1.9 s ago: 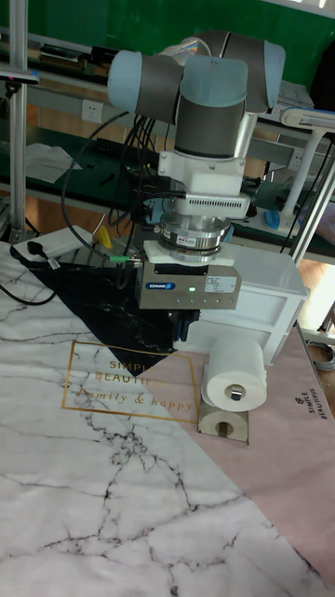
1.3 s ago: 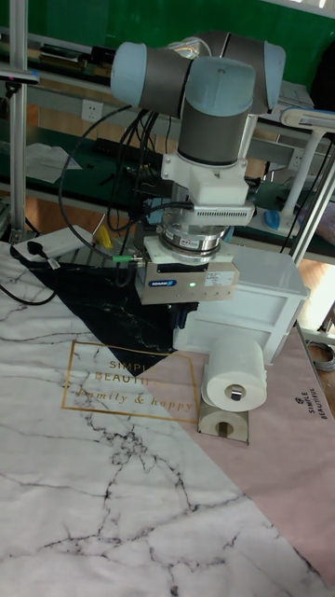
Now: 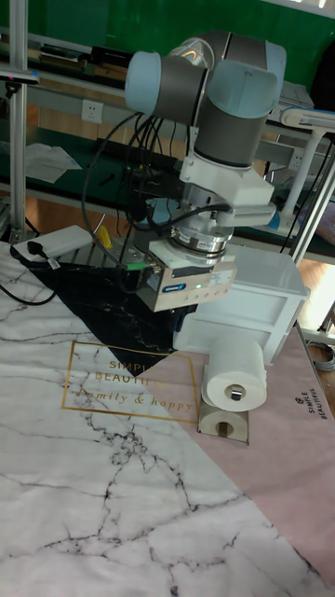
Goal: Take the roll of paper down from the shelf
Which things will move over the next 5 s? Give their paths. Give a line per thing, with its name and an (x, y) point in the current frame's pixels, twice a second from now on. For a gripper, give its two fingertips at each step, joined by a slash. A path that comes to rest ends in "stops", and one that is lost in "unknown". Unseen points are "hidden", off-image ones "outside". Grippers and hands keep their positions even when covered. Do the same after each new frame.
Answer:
robot gripper: (174, 332)/(180, 330) (179, 335)/(184, 333) (184, 338)/(189, 336) (189, 340)/(194, 338) (187, 339)/(194, 338) (185, 338)/(192, 338) (183, 336)/(190, 337) (179, 335)/(187, 336) (184, 342)/(192, 343) (205, 359)/(213, 360) (223, 363)/(231, 365)

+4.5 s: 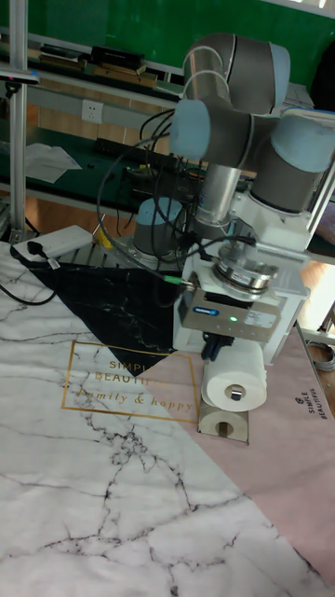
robot gripper: (205, 359)/(213, 360) (223, 363)/(231, 365) (240, 367)/(249, 369) (251, 370)/(260, 372) (252, 372)/(260, 375) (253, 375)/(261, 377) (251, 370)/(264, 373) (248, 360)/(268, 365) (245, 350)/(273, 357) (231, 356)/(272, 367) (214, 364)/(271, 380)

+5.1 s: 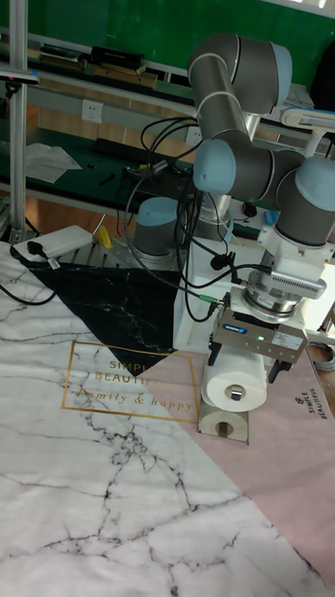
robot gripper: (210, 365)/(271, 382) (211, 367)/(271, 383) (211, 368)/(271, 385) (211, 369)/(272, 386) (212, 370)/(271, 386) (212, 370)/(271, 386) (211, 369)/(269, 383) (210, 370)/(269, 383) (210, 372)/(269, 385) (210, 374)/(269, 387) (208, 379)/(266, 391)

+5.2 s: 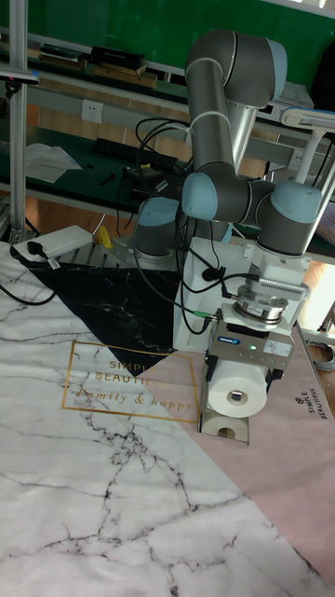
robot gripper: (208, 380)/(265, 393) (206, 383)/(264, 395) (204, 384)/(262, 397) (203, 381)/(260, 396) (202, 379)/(258, 396) (203, 376)/(258, 395) (204, 374)/(259, 394) (204, 375)/(260, 394) (205, 377)/(262, 394) (205, 378)/(261, 395) (203, 379)/(260, 397)

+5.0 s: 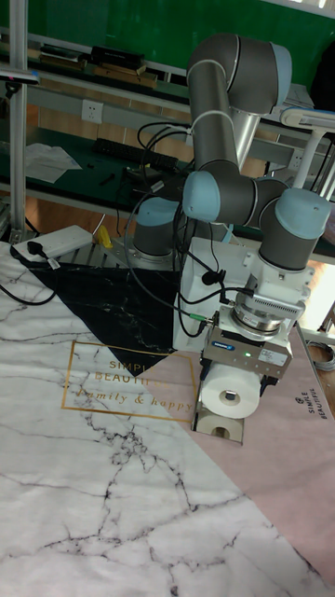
robot gripper: (203, 379)/(260, 397) (202, 379)/(260, 396) (202, 380)/(260, 396) (202, 380)/(260, 397) (203, 384)/(260, 400) (203, 384)/(260, 400) (201, 383)/(259, 400) (200, 381)/(257, 400) (199, 381)/(256, 399) (199, 382)/(256, 400) (199, 385)/(257, 403)

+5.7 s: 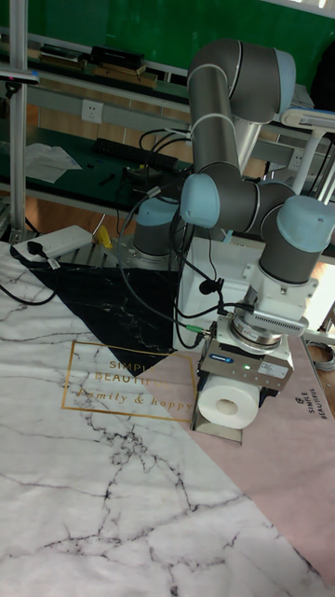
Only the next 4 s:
robot gripper: (199, 390)/(258, 409) (199, 394)/(259, 412) (201, 398)/(261, 416) (199, 399)/(259, 414) (195, 397)/(255, 411) (196, 393)/(256, 411) (196, 390)/(256, 411) (197, 388)/(257, 409) (199, 387)/(259, 407)

